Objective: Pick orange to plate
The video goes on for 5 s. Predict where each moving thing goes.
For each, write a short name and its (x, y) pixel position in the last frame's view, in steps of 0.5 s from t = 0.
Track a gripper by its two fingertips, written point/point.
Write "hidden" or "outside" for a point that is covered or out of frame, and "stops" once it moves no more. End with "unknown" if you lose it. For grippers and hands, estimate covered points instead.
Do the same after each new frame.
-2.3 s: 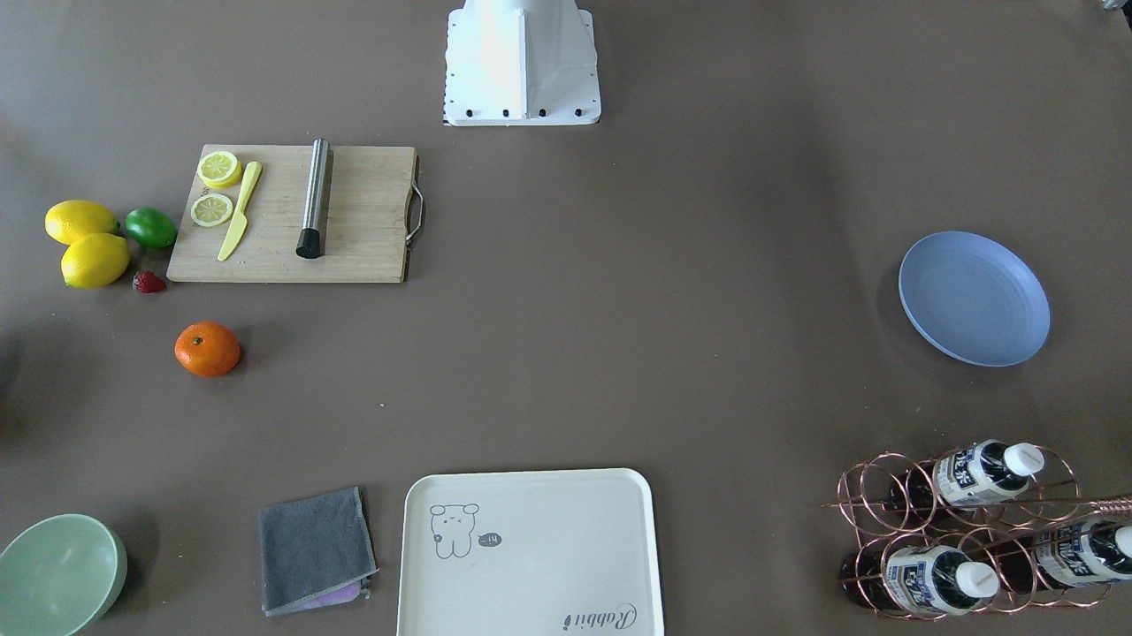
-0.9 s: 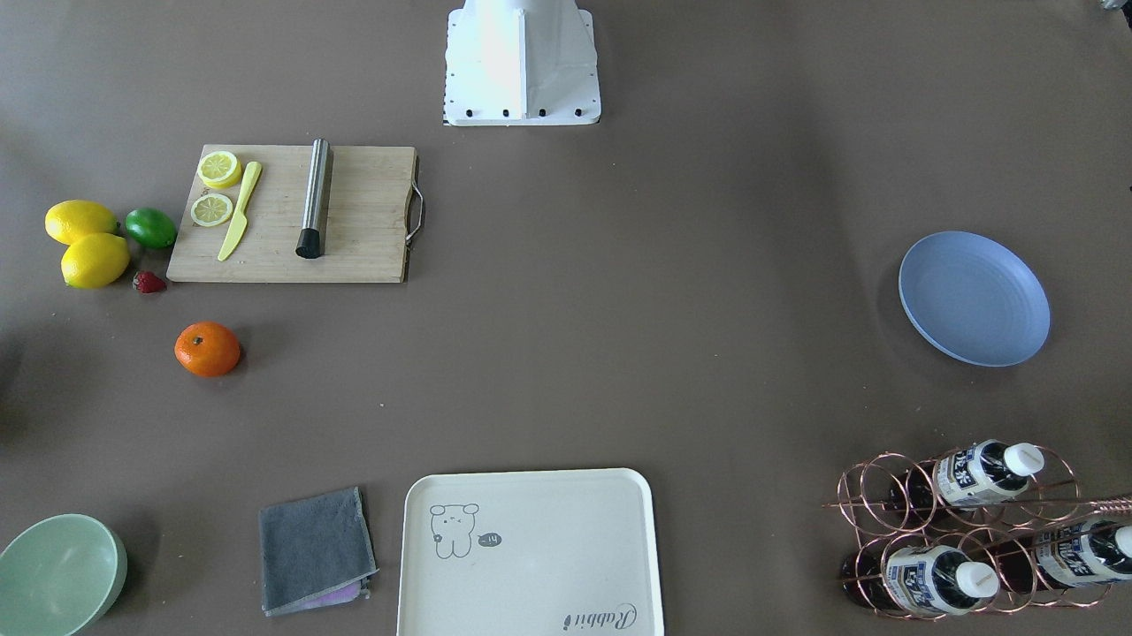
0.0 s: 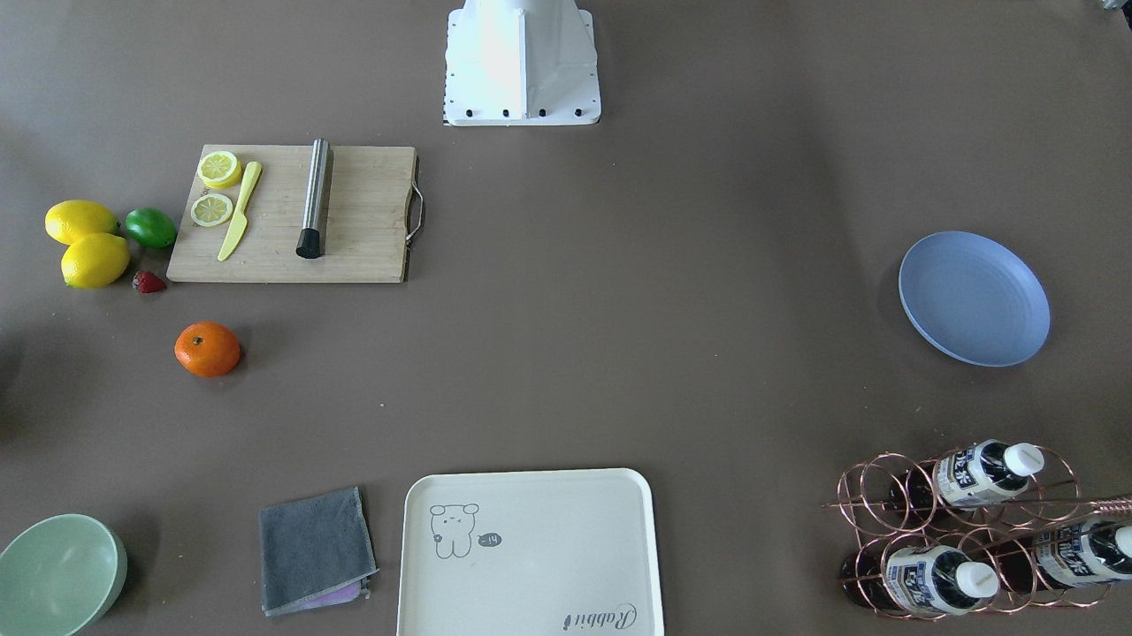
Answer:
blue plate: (975, 299) (975, 299) (975, 299) (975, 299) (975, 299) (975, 299) (972, 299) (969, 299) (908, 301) (789, 305) (671, 309)
robot's left gripper: outside outside outside outside outside/(1083, 285) (1091, 297)/(1040, 292) (1070, 302)/(1025, 297) (1054, 307)/(1022, 303) (1033, 308)/(1031, 308) (966, 310)/(964, 309) (773, 302)/(771, 302)
robot's right gripper: outside outside outside outside outside outside outside outside outside outside (31, 308)/outside

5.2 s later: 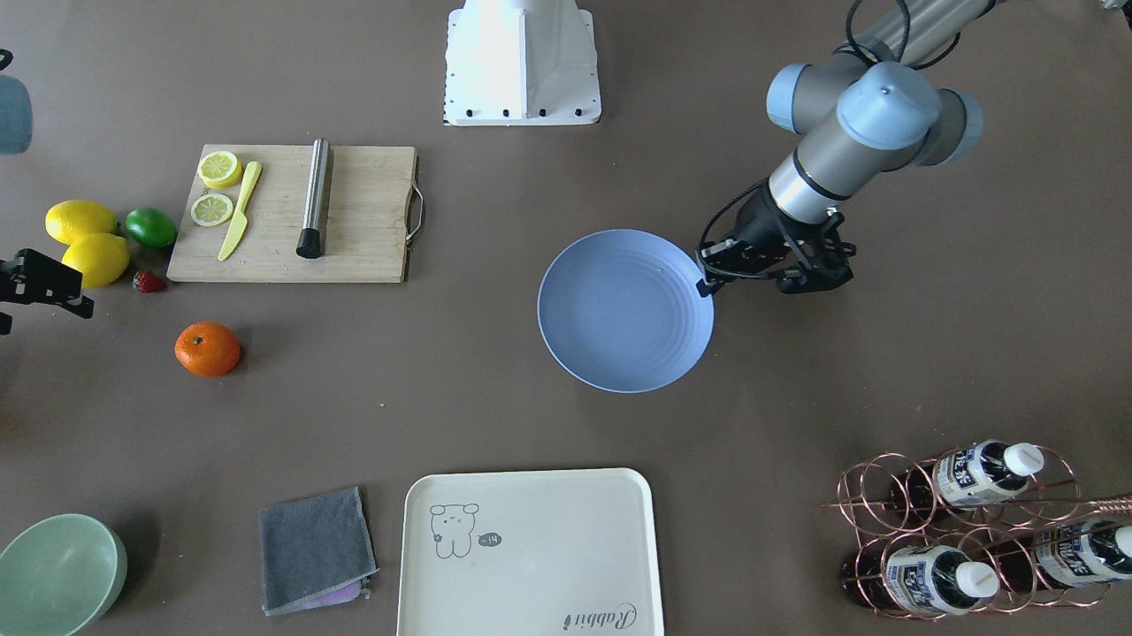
blue plate: (626, 311) (580, 298) (534, 285) (518, 280) stops
orange: (207, 350) (207, 350) (207, 350) (207, 350) (207, 350) (271, 331) (338, 311) (404, 291) (463, 269) (501, 256) (502, 259)
robot's left gripper: (706, 292)/(704, 292) (608, 266)/(606, 266) (595, 262)/(593, 262) (588, 262)/(586, 262) (599, 259)/(568, 261) (610, 257)/(561, 260) (642, 265)/(589, 269) (793, 289)/(735, 290) (862, 300)/(802, 302) (880, 295)/(820, 298) (881, 293)/(820, 295)
robot's right gripper: (87, 311)/(10, 327) (203, 310)/(131, 324) (250, 316)/(181, 327) (236, 334)/(167, 344) (232, 340)/(164, 350) (233, 344)/(174, 352) (287, 336)/(234, 343) (429, 284)/(379, 290) (510, 250)/(463, 256) (523, 252)/(477, 257) (529, 249)/(470, 255)

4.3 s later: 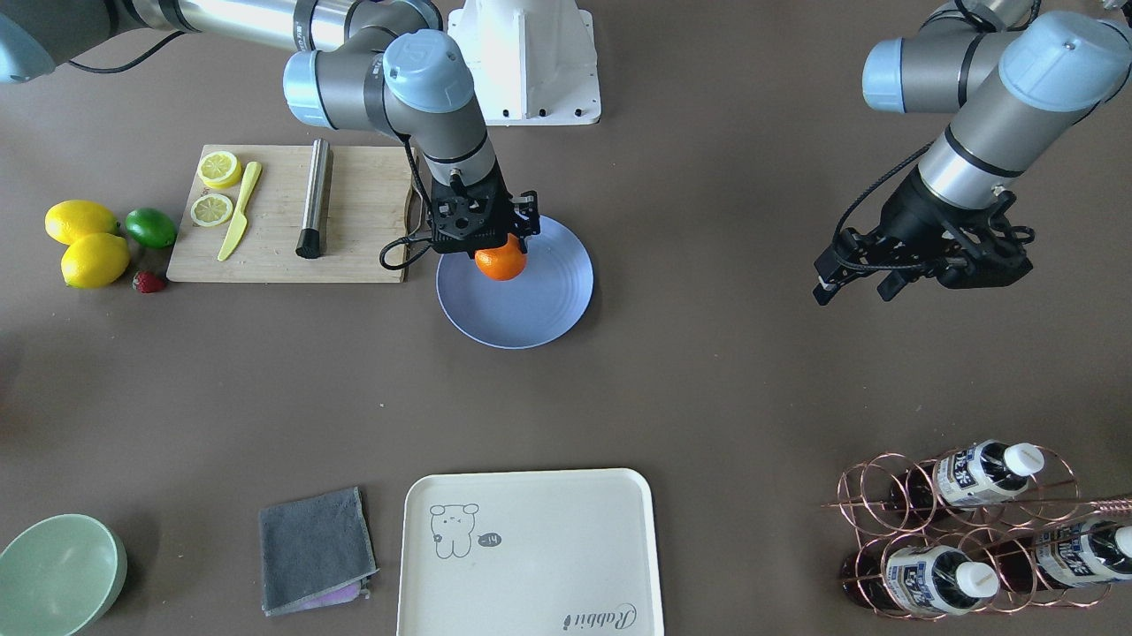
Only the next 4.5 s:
robot's left gripper: (879, 296)/(819, 299) (881, 293)/(821, 296) (892, 292)/(831, 295) (1048, 287)/(975, 284) outside outside outside outside outside outside
robot's right gripper: (522, 250)/(476, 256) (525, 252)/(474, 257) (489, 261)/(426, 267) (201, 313)/(127, 322) outside outside outside outside outside outside

